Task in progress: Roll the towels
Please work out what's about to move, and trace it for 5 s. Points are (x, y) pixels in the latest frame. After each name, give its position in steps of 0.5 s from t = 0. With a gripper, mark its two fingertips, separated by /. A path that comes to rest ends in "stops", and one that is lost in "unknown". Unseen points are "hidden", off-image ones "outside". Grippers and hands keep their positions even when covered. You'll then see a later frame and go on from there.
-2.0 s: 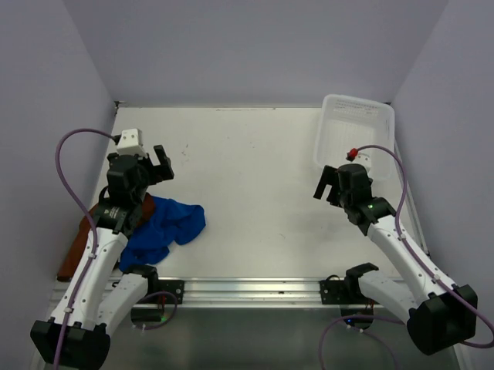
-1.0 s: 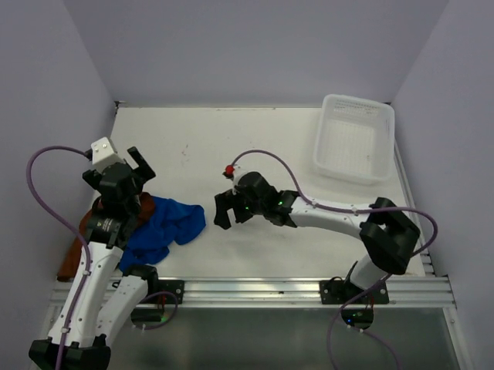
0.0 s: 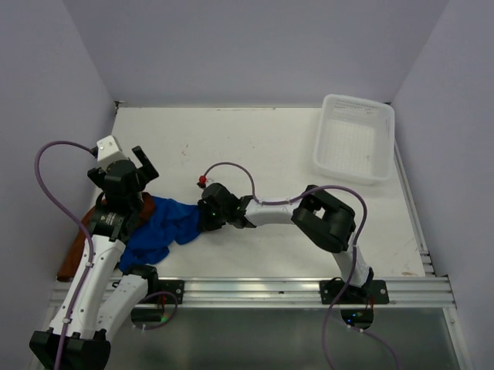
blue towel: (161, 230) (164, 213) (198, 197) (221, 182) (232, 192) stops
white plastic basket: (354, 139) (354, 139) (354, 139) (354, 139) (354, 139) (354, 139) (354, 139) (365, 136) stops
robot's left gripper: (116, 175)/(145, 161) (109, 178)/(137, 161) (105, 180)/(132, 162) (109, 179)/(136, 162) (135, 173)/(162, 163) (163, 180)/(186, 175) (170, 184)/(193, 179) (177, 193)/(199, 187) (181, 207)/(200, 200) (191, 209)/(206, 202) (197, 209)/(205, 202)
robot's right gripper: (198, 228)/(198, 228) (175, 176)/(175, 176) (205, 130)/(205, 130) (234, 136)/(234, 136) (271, 164)/(281, 165) (287, 171)/(292, 171) (298, 160)/(306, 161) (310, 160)/(318, 161) (294, 166)/(301, 167) (290, 170)/(297, 171) (290, 170)/(297, 172)

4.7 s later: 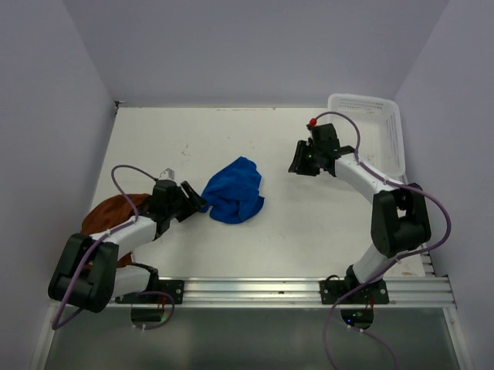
blue towel: (232, 193) (232, 193) (232, 193) (232, 193) (232, 193) (231, 193) (225, 194) (219, 194) (211, 191) (219, 198) (224, 202)
robot's left gripper: (194, 209)/(206, 201) (197, 208)/(204, 203) (192, 205)/(195, 202) (186, 206)/(194, 200) (193, 205)/(199, 200) (198, 203)/(198, 203) (180, 174)/(180, 174) (179, 176)/(179, 176) (164, 161)/(164, 161) (161, 167)/(161, 167) (163, 169)/(163, 169)
robot's right gripper: (290, 170)/(297, 172) (290, 170)/(296, 172) (289, 171)/(296, 172) (288, 173)/(295, 174) (288, 173)/(294, 174) (287, 173)/(293, 174) (253, 184)/(262, 183) (242, 203)/(245, 202) (267, 182)/(267, 182) (304, 217)/(306, 216) (294, 205)/(305, 204)

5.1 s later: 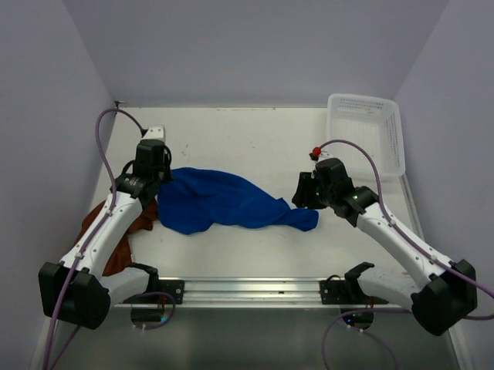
blue towel: (224, 202) (224, 202) (224, 203) (224, 202) (229, 201) (237, 200) (240, 198) (245, 195) (247, 189) (239, 170) (238, 170)
robot's left gripper: (164, 170)/(164, 170) (165, 173)/(165, 173) (164, 173)/(164, 173) (164, 172)/(164, 172) (163, 171)/(163, 171) (165, 171)/(165, 171) (162, 171)/(162, 171) (161, 169)/(161, 169) (159, 163)/(159, 163) (150, 143)/(150, 143) (136, 142)/(136, 142)
robot's right gripper: (293, 200)/(303, 200) (280, 194)/(287, 194) (279, 199)/(284, 198) (282, 199)/(282, 199) (286, 185)/(286, 185) (295, 166)/(295, 166) (306, 162)/(306, 162) (323, 148)/(323, 148) (323, 146)/(323, 146) (324, 129)/(324, 129) (336, 130)/(336, 130)

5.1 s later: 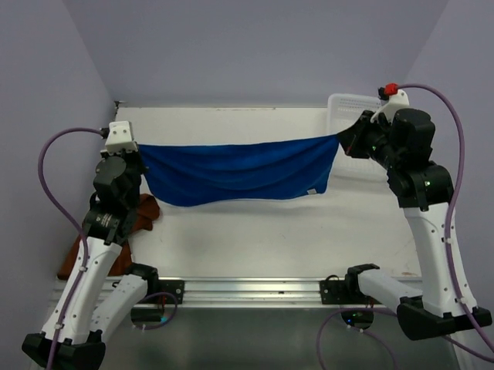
blue towel: (239, 171) (241, 192) (240, 185) (240, 183) (240, 186) (240, 190) (240, 193) (240, 197) stops
robot's left gripper: (131, 144)/(131, 144) (147, 147)/(147, 147) (162, 144)/(162, 144) (168, 143)/(168, 143) (167, 150)/(167, 150) (159, 156)/(159, 156) (157, 162)/(157, 162) (157, 172)/(157, 172) (157, 179)/(157, 179) (159, 187)/(159, 187) (167, 188)/(167, 188)
robot's right gripper: (339, 134)/(339, 134) (330, 141)/(330, 141) (317, 143)/(317, 143) (318, 142)/(318, 142) (318, 150)/(318, 150) (320, 157)/(320, 157) (326, 162)/(326, 162) (327, 173)/(327, 173) (328, 184)/(328, 184) (329, 195)/(329, 195) (326, 207)/(329, 207)

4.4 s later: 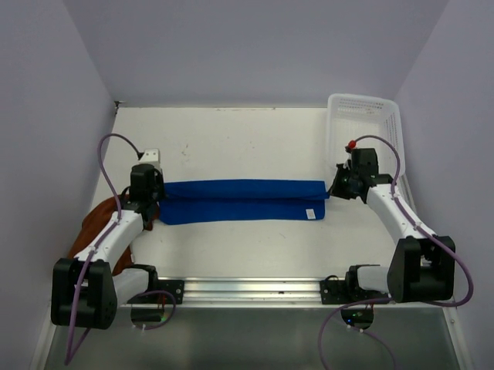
robot's left gripper: (159, 187)/(159, 187) (166, 188)/(166, 188) (166, 188)/(166, 188) (169, 187)/(169, 187) (171, 187)/(171, 187) (170, 181)/(170, 181) (164, 181)/(172, 182) (160, 166)/(172, 166) (163, 175)/(176, 174) (154, 181)/(167, 178) (159, 185)/(169, 183)
robot's right gripper: (329, 192)/(329, 192) (328, 205)/(328, 206) (323, 207)/(330, 210) (322, 201)/(329, 203) (308, 195)/(317, 197) (304, 190)/(315, 193) (306, 187)/(317, 190) (320, 184)/(329, 187) (319, 186)/(329, 190) (319, 184)/(327, 187) (319, 183)/(326, 186)

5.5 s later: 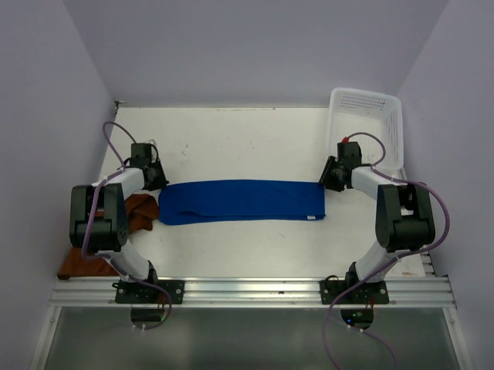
blue towel: (241, 200) (241, 200) (241, 200) (241, 200) (243, 197) (244, 182) (245, 178) (245, 183) (245, 196) (243, 197) (242, 192)
robot's left gripper: (164, 185)/(165, 185) (166, 184)/(166, 184) (168, 183)/(168, 183) (168, 183)/(169, 183) (166, 174)/(167, 174) (161, 161)/(162, 161) (159, 157)/(160, 157) (156, 159)/(157, 159) (156, 174)/(156, 174) (164, 172)/(164, 172) (167, 166)/(167, 166)
robot's right gripper: (319, 183)/(326, 186) (319, 181)/(328, 185) (317, 180)/(324, 183) (322, 183)/(323, 184) (327, 178)/(327, 178) (334, 166)/(334, 166) (337, 163)/(337, 163) (344, 167)/(344, 167) (341, 183)/(341, 183) (327, 183)/(327, 183) (325, 175)/(325, 175)

